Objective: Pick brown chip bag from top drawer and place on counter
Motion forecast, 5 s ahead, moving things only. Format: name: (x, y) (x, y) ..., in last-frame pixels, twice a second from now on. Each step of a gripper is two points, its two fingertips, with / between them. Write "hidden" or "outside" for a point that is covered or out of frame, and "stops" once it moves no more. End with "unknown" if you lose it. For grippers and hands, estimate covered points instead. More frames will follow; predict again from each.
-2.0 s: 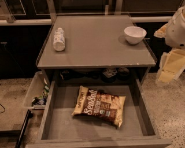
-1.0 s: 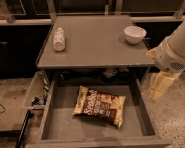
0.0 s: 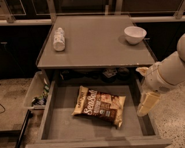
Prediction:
robot gripper: (136, 69)/(140, 114) (128, 77)/(132, 119) (118, 84)/(119, 124) (113, 86)/(113, 125) (108, 88)/(107, 125) (107, 90)/(105, 124) (106, 92)/(104, 122) (105, 96)/(103, 118) (105, 96)/(103, 114) (104, 96)/(103, 112) (104, 96)/(104, 109)

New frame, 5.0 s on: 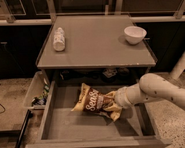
brown chip bag: (98, 102) (104, 94) (111, 82) (116, 74) (115, 73) (112, 66) (106, 47) (104, 36) (107, 32) (104, 34) (99, 37)
robot gripper: (104, 96)/(104, 109) (112, 87)/(111, 102) (121, 74)/(120, 91) (127, 63)/(125, 82) (127, 63)/(125, 81) (124, 56)/(122, 74) (116, 38)/(113, 54) (115, 26)/(110, 43) (119, 24)/(112, 39) (116, 28)/(110, 42) (110, 31)/(105, 44)

